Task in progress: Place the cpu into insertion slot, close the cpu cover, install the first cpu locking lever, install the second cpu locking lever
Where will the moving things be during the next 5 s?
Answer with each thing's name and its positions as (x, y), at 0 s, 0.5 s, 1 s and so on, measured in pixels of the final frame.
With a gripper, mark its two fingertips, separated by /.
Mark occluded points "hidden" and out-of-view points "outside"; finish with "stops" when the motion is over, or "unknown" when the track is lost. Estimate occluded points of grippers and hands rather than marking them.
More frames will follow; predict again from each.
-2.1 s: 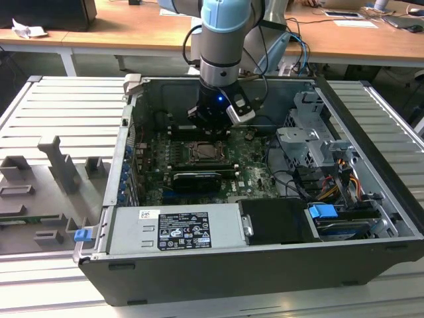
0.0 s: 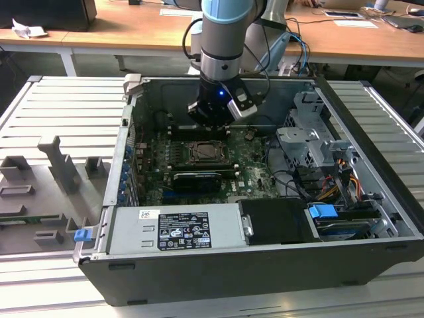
gripper: (213, 138)/(213, 138) (213, 138)/(213, 138) (213, 139)/(213, 139) (213, 140)/(213, 140) (214, 138)/(213, 138) (214, 136)/(214, 136) (215, 140)/(214, 140) (215, 142)/(215, 142) (215, 142)/(215, 142) (215, 141)/(215, 141) (217, 151)/(216, 151)

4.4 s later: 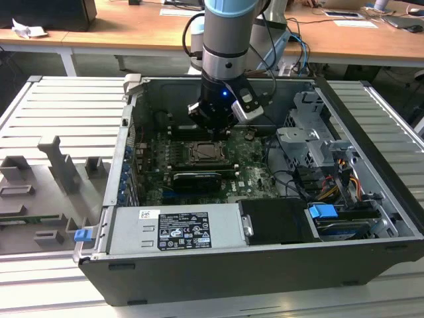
gripper: (215, 141)/(215, 141) (216, 149)/(216, 149) (217, 155)/(217, 155) (213, 157)/(213, 157) (203, 157)/(203, 157) (200, 159)/(200, 159) (198, 158)/(198, 158) (195, 159)/(195, 159) (193, 159)/(193, 159) (191, 161)/(191, 161) (191, 163)/(191, 164)

